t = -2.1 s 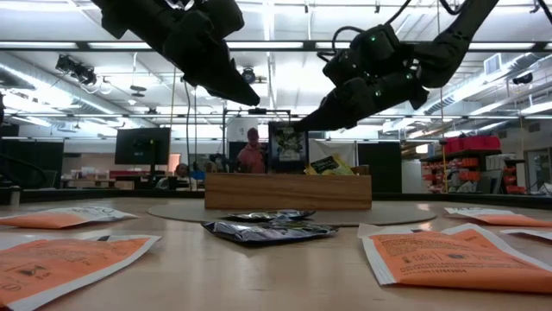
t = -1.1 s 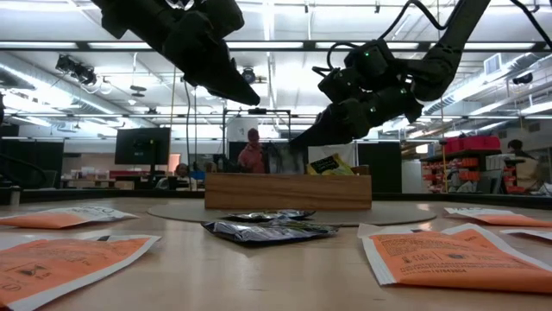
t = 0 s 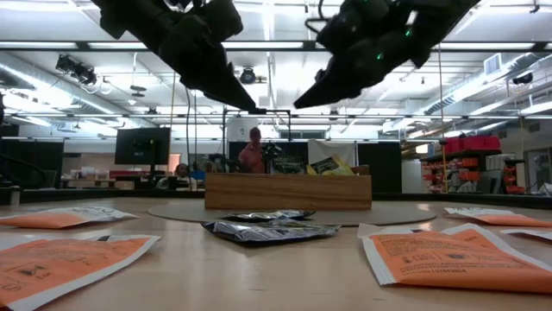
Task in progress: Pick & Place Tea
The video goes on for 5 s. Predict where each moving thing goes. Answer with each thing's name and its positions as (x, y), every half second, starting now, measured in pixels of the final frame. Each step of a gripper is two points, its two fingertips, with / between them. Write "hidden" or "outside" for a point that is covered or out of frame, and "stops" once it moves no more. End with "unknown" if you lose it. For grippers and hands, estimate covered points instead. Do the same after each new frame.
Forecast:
dark green tea packet: (268, 216) (268, 216) (268, 216) (268, 216) (268, 216) (265, 212) (260, 210) (267, 206) (289, 191) (305, 147) (301, 111)
robot's left gripper: (255, 108)/(253, 105) (248, 111)/(246, 102) (251, 162)/(252, 156) (246, 172)/(246, 164) (244, 174)/(243, 167) (244, 174)/(242, 168) (244, 174)/(242, 168) (244, 173)/(242, 168) (245, 172)/(243, 167) (256, 149)/(254, 140) (290, 87)/(294, 68)
robot's right gripper: (298, 103)/(295, 105) (339, 89)/(331, 93) (343, 110)/(334, 112) (300, 162)/(290, 156) (296, 204)/(293, 196) (297, 212)/(295, 203) (302, 216)/(298, 208) (302, 236)/(301, 235) (320, 195)/(320, 195) (333, 147)/(333, 147) (323, 106)/(323, 106)

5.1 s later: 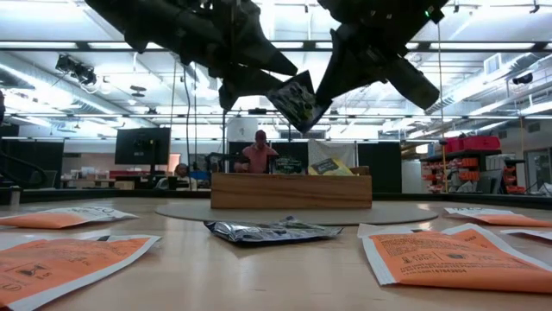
dark green tea packet: (299, 102) (294, 96) (290, 92) (288, 95) (300, 53) (304, 32) (304, 19) (304, 20) (307, 27) (308, 53) (303, 96)
robot's left gripper: (290, 88)/(295, 69) (292, 83)/(296, 67) (294, 75)/(294, 75) (293, 77)/(293, 76) (300, 28)/(301, 28) (302, 7)/(302, 7) outside outside (301, 17)/(302, 15) (283, 65)/(288, 63) (277, 78)/(281, 76)
robot's right gripper: (319, 100)/(319, 100) (311, 93)/(311, 93) (309, 89)/(309, 89) (327, 86)/(321, 65) (354, 56)/(354, 53) (340, 26)/(339, 39) (331, 2)/(328, 18) (326, 5)/(326, 6) (326, 13)/(326, 13) (324, 47)/(324, 47) (318, 68)/(318, 68)

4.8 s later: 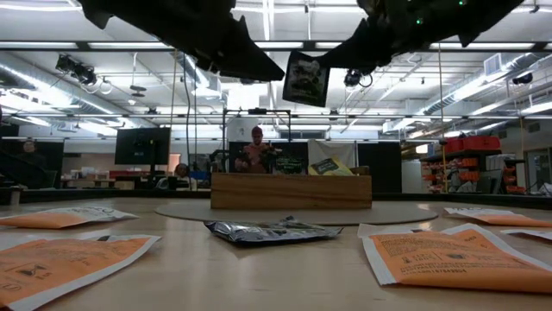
dark green tea packet: (306, 79) (300, 117) (292, 141) (290, 152) (290, 159) (288, 169) (286, 178) stops
robot's left gripper: (278, 76)/(282, 74) (276, 78)/(280, 76) (276, 76)/(281, 74) (279, 56)/(286, 54) (284, 25)/(292, 21) (284, 25)/(292, 21) (284, 27)/(292, 23) (284, 29)/(292, 25) (278, 78)/(274, 67) (277, 178)/(272, 162) (278, 206)/(269, 206)
robot's right gripper: (319, 61)/(319, 61) (309, 99)/(309, 99) (295, 125)/(295, 125) (297, 129)/(297, 129) (300, 132)/(300, 132) (295, 151)/(295, 151) (294, 152)/(294, 152) (306, 115)/(303, 119) (358, 74)/(344, 83) (378, 65)/(363, 75) (385, 73)/(369, 82)

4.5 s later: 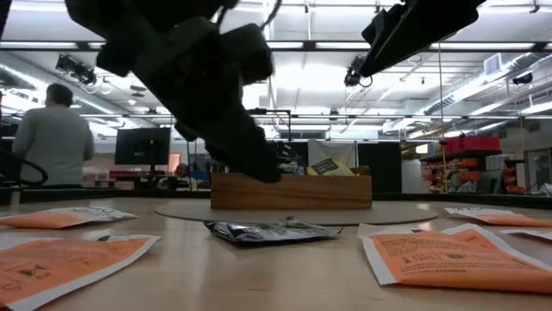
dark green tea packet: (272, 232) (273, 231) (274, 230) (273, 228) (268, 217) (263, 206) (270, 145) (277, 73) (283, 49) (287, 54) (297, 65)
robot's left gripper: (277, 178)/(272, 162) (278, 206)/(269, 206) (266, 226)/(249, 234) (254, 260)/(240, 267) (244, 249)/(243, 249) (256, 203)/(256, 204) (270, 129)/(270, 130) (276, 67)/(277, 68) (285, 47)/(286, 48) (287, 45)/(288, 46) (265, 42)/(277, 52)
robot's right gripper: (378, 65)/(363, 75) (385, 73)/(369, 82) (383, 72)/(367, 81) (382, 70)/(366, 79) (384, 71)/(367, 80) (381, 67)/(365, 77) (371, 53)/(359, 68) (315, 29)/(312, 40) (305, 25)/(302, 37) (303, 30)/(303, 31) (318, 52)/(318, 52)

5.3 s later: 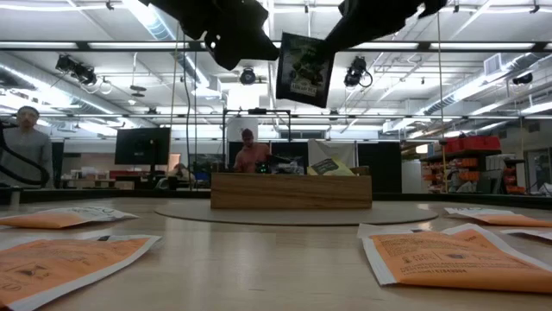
dark green tea packet: (304, 70) (297, 102) (293, 139) (290, 169) (288, 179) stops
orange and white tea packet: (499, 217) (499, 217) (499, 217) (499, 217) (499, 217) (499, 217) (499, 217) (499, 217) (495, 216) (494, 207) (460, 158)
robot's left gripper: (260, 39)/(276, 54) (252, 30)/(268, 45) (247, 28)/(264, 43) (247, 29)/(263, 44) (247, 30)/(263, 44) (251, 61)/(265, 76) (249, 87)/(261, 101) stops
robot's right gripper: (319, 53)/(319, 53) (308, 91)/(308, 91) (300, 127)/(300, 127) (300, 146)/(300, 146) (303, 145)/(300, 143) (386, 102)/(377, 106) (496, 176)/(481, 176) (497, 210)/(477, 209) (495, 221)/(480, 218) (495, 216)/(494, 216) (445, 151)/(445, 151)

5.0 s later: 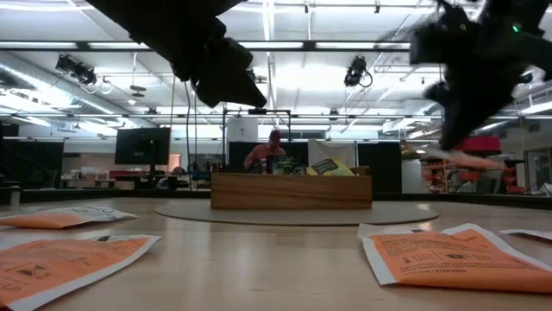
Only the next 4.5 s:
orange and white tea packet: (460, 158) (373, 98) (375, 80) (375, 64) (368, 55) (361, 63) (335, 96) (289, 115) (260, 110) (247, 131)
robot's left gripper: (250, 89)/(263, 102) (265, 94)/(283, 100) (323, 70)/(340, 62) (346, 45)/(362, 22) (348, 37)/(360, 18) (356, 28)/(357, 28) (342, 63)/(342, 63) (295, 89)/(296, 89) (253, 80)/(253, 80) (242, 111)/(242, 111)
robot's right gripper: (445, 151)/(445, 151) (376, 91)/(376, 91) (381, 66)/(381, 66) (382, 53)/(382, 53) (374, 42)/(374, 42) (368, 46)/(368, 46) (368, 47)/(369, 40) (361, 47)/(359, 44) (344, 45)/(342, 46) (343, 44)/(341, 45)

